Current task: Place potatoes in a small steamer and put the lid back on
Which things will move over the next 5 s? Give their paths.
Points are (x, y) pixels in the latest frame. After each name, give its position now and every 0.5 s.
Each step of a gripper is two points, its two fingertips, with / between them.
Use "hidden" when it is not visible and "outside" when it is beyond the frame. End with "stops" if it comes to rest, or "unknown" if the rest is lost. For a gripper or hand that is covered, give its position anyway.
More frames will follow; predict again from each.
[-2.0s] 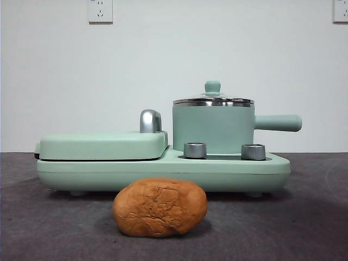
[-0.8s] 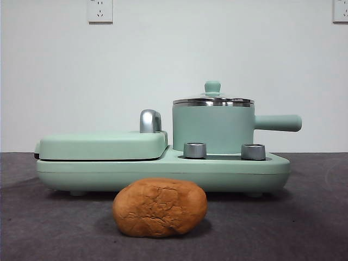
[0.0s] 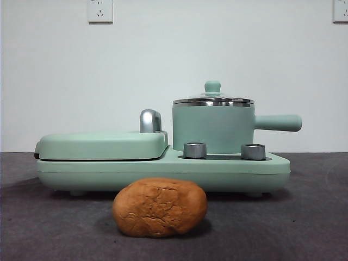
left gripper: outside outside outside outside (129, 36)/(145, 27) (174, 64)/(191, 57) (199, 74)/(217, 69) (205, 89)/(223, 87) (215, 90)/(224, 88) (217, 90)/(223, 88) (214, 84)/(220, 82)

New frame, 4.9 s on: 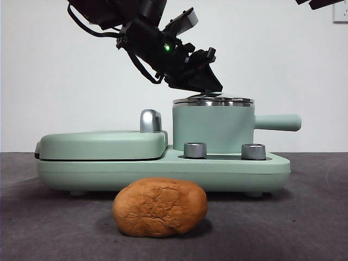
brown potato: (160, 207) (160, 207) (160, 207) (160, 207) (160, 207) (160, 207) (160, 207) (160, 192) (200, 89) (214, 57) (212, 92)
glass lid with green knob: (213, 96) (201, 72) (174, 48) (130, 43) (77, 39) (59, 34) stops
left gripper: (216, 90)/(222, 88) (205, 63)/(211, 60) (176, 34)/(183, 30) (132, 24)/(141, 21) (83, 23)/(94, 19) (64, 17)/(75, 14) stops
right gripper: (312, 8)/(297, 3) (312, 9)/(298, 4) (312, 10)/(298, 5) (311, 18)/(297, 11) (266, 53)/(255, 43) (202, 117)/(195, 111) (179, 180)/(182, 169) (166, 197)/(176, 186) (201, 84)/(229, 82) (211, 52)/(241, 53) (209, 88)/(232, 87)

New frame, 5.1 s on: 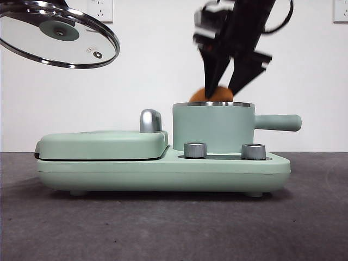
glass lid with green knob: (57, 34) (57, 34) (57, 34) (61, 30) (84, 21) (145, 30) (191, 53) (211, 78) (214, 90) (213, 96) (213, 96)
left gripper: (62, 18)/(73, 14) (62, 18)/(73, 14) (62, 18)/(73, 14) (67, 13)/(78, 9) (90, 5)/(100, 1) (148, 16)/(155, 12) (193, 42)/(199, 39) (214, 70)/(220, 67) (217, 82)/(223, 80) (217, 89)/(223, 87) (216, 89)/(222, 87)
right gripper: (208, 98)/(230, 96) (207, 116)/(224, 115) (216, 69)/(241, 72) (263, 7)/(290, 15) (310, 27)/(337, 38) (329, 22)/(347, 34) (343, 36)/(347, 49) stops

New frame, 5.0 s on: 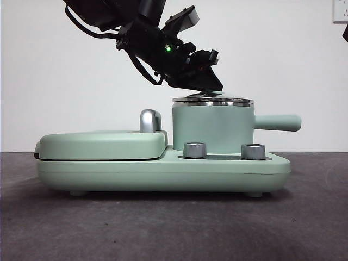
left gripper: (216, 89)/(222, 87) (216, 90)/(222, 88) (208, 91)/(223, 90) (193, 70)/(211, 66) (158, 49)/(176, 35) (125, 61)/(144, 44) (81, 68)/(102, 46) (37, 70)/(60, 42) (17, 65)/(37, 39) (21, 43)/(23, 38) (7, 41)/(10, 36)
right gripper: (344, 36)/(347, 49) (344, 36)/(347, 49) (344, 36)/(347, 49) (344, 36)/(347, 49) (344, 36)/(347, 49) (342, 37)/(347, 49) (335, 42)/(347, 54) (321, 55)/(347, 67) (313, 69)/(338, 79) (321, 69)/(327, 71) (322, 69)/(328, 71)

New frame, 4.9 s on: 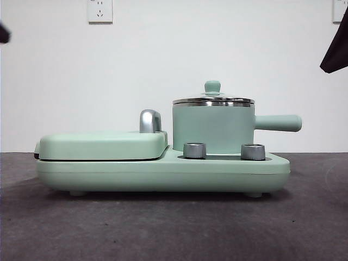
right gripper: (322, 69)/(328, 71) (321, 69)/(327, 71) (321, 69)/(327, 71) (339, 47)/(344, 50) outside outside outside outside outside outside outside

